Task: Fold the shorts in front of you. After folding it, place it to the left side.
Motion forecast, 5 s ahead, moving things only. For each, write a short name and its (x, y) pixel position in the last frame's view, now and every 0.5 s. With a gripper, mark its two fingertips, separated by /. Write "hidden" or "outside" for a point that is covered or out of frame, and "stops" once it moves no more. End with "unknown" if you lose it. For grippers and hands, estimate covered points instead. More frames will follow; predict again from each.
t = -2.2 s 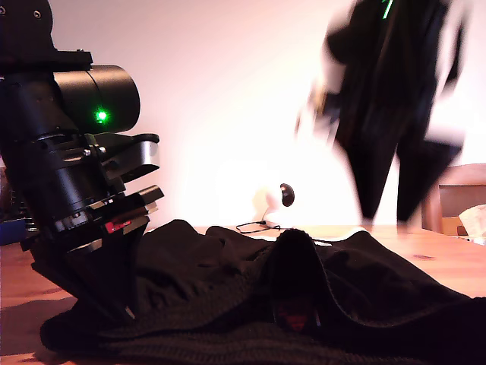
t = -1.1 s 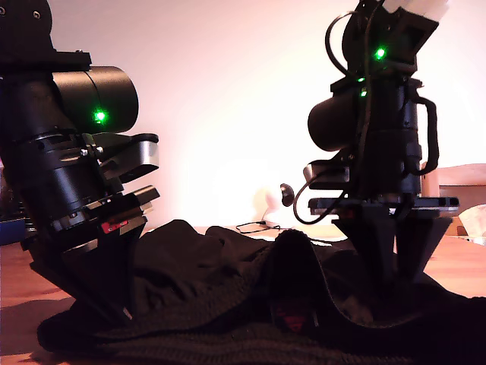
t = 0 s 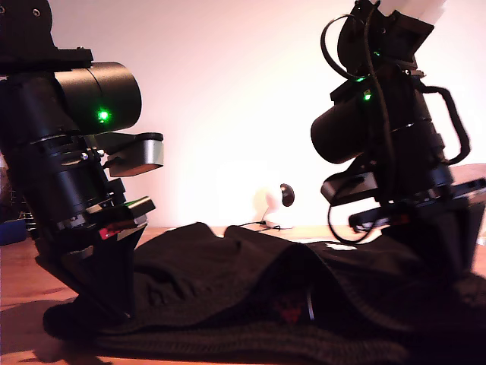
black shorts: (272, 300) (270, 284) (251, 288) (235, 292) (219, 296) (210, 299) (210, 299) (210, 299) (210, 300) (211, 304) (211, 306)
left gripper: (131, 320)/(123, 325) (111, 319)/(103, 322) (86, 322)/(78, 325) (57, 304)/(48, 308) (28, 285)/(18, 289) (46, 260)/(36, 265) (135, 224)/(125, 231) (227, 221)/(217, 228) (287, 284)/(277, 291) (293, 344)/(282, 350) (264, 326)/(254, 332)
right gripper: (459, 293)/(465, 291) (446, 237)/(453, 236) (460, 245)/(467, 243) (432, 249)/(446, 249) (401, 253)/(424, 256) (367, 248)/(394, 255) (328, 230)/(354, 243) (313, 222)/(328, 231) (320, 223)/(327, 226) (326, 224)/(332, 227) (324, 222)/(330, 225)

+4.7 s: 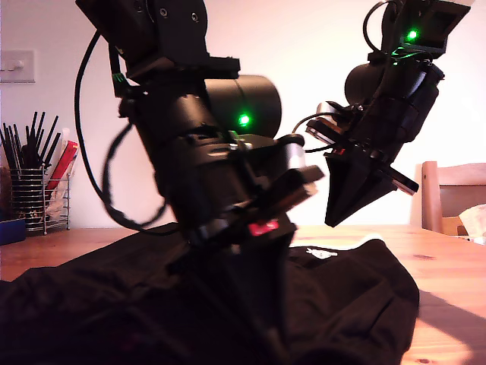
black shorts: (211, 306) (211, 306) (211, 306) (211, 306) (211, 303) (212, 299) (212, 294) (209, 293) (207, 291) stops
left gripper: (287, 359)/(276, 363) (239, 279)/(230, 283) (182, 244)/(174, 247) (154, 255)/(146, 257) (151, 257)/(143, 259) (152, 260)/(145, 262) (154, 263)/(147, 265) (142, 241)/(136, 243) (130, 217)/(124, 220) (123, 203)/(118, 207) outside
right gripper: (327, 224)/(333, 227) (323, 221)/(329, 224) (330, 225)/(336, 229) (324, 231)/(330, 234) (317, 239)/(323, 242) (318, 250)/(325, 253) (319, 262)/(326, 264) (337, 233)/(343, 235) (356, 202)/(361, 205) (371, 185)/(379, 190) (379, 187)/(398, 200)

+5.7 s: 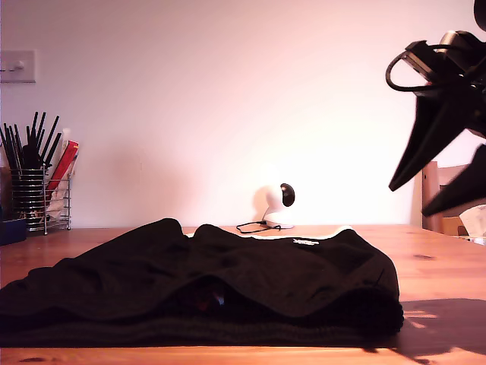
black shorts: (205, 290) (207, 290) (214, 289) (214, 289) (209, 290) (207, 296) (220, 302) (242, 306) (247, 305) (245, 293) (241, 284)
left gripper: outside (32, 284)/(1, 319) (63, 278)/(5, 320) (65, 284)/(12, 321) (55, 303)/(29, 323) (19, 323)/(9, 330) (2, 327)/(1, 332) outside outside outside (0, 250)/(0, 255)
right gripper: (390, 189)/(424, 214) (384, 198)/(436, 235) (384, 245)/(440, 285) (365, 288)/(419, 327) (353, 307)/(388, 324) (372, 332)/(385, 337) (416, 326)/(423, 330) (474, 299)/(475, 303) (484, 262)/(484, 268) (484, 250)/(484, 256) (478, 245)/(481, 250)

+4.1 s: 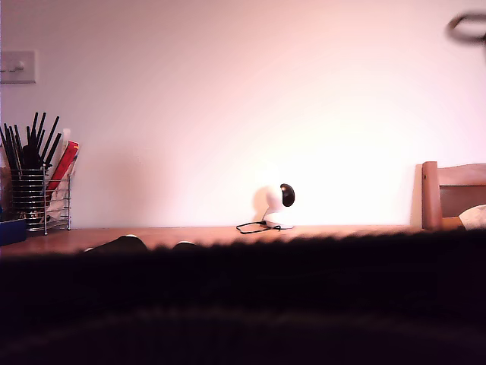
black shorts: (247, 304) (244, 290) (241, 284) (242, 297) (240, 303) (235, 301) (229, 299) stops
left gripper: outside (0, 255)/(0, 260) (0, 247)/(0, 253) (35, 264)/(30, 269) (59, 263)/(44, 270) (65, 245)/(40, 254) (71, 226)/(36, 238) (85, 216)/(56, 228) (96, 209)/(69, 222) (101, 205)/(73, 220) (103, 203)/(76, 218)
right gripper: (484, 255)/(484, 260) (484, 249)/(484, 254) (474, 245)/(479, 250) (423, 262)/(430, 266) (385, 253)/(396, 261) (366, 222)/(384, 237) (346, 192)/(371, 214) (283, 213)/(294, 222) (244, 261)/(254, 251) (233, 290)/(244, 275) (230, 291)/(237, 281)

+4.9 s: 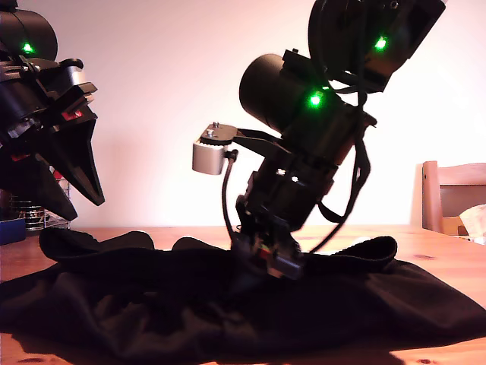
black shorts: (229, 299) (226, 290) (226, 280) (232, 281) (240, 293) (246, 296) (251, 293) (254, 290) (251, 281) (247, 273) (243, 265)
left gripper: (102, 204)/(75, 219) (106, 200)/(82, 214) (122, 186)/(101, 197) (122, 233)/(110, 239) (119, 251)/(108, 256) (92, 269)/(81, 273) (51, 295)/(41, 298) (25, 308)/(16, 310) (61, 269)/(52, 272) (97, 231)/(88, 233) (131, 194)/(121, 197)
right gripper: (231, 295)/(238, 284) (226, 273)/(232, 265) (224, 255)/(230, 250) (234, 264)/(239, 260) (247, 286)/(252, 281) (253, 291)/(259, 286) (255, 286)/(261, 281) (256, 276)/(262, 271) (252, 249)/(258, 244) (248, 223)/(254, 218) (244, 201)/(250, 196)

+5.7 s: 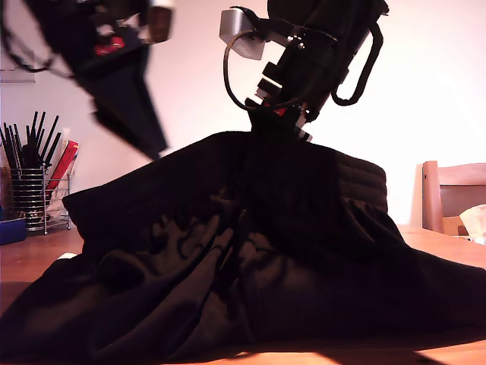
black shorts: (240, 260) (240, 260) (241, 260) (236, 254) (237, 241) (239, 225) (241, 209) (258, 180) (270, 154) (266, 184) (262, 215)
left gripper: (166, 151)/(158, 160) (163, 183)/(162, 181) (160, 214)/(166, 201) (145, 190)/(149, 182) (139, 177)/(142, 172) (134, 161)/(138, 157) (130, 129)/(133, 125) (141, 106)/(144, 101) outside outside (147, 132)/(151, 126)
right gripper: (243, 194)/(249, 189) (245, 194)/(251, 190) (247, 195)/(253, 190) (255, 195)/(261, 190) (255, 185)/(261, 181) (258, 163)/(264, 159) (276, 131)/(282, 127) (298, 103)/(305, 99) outside outside (292, 125)/(298, 121)

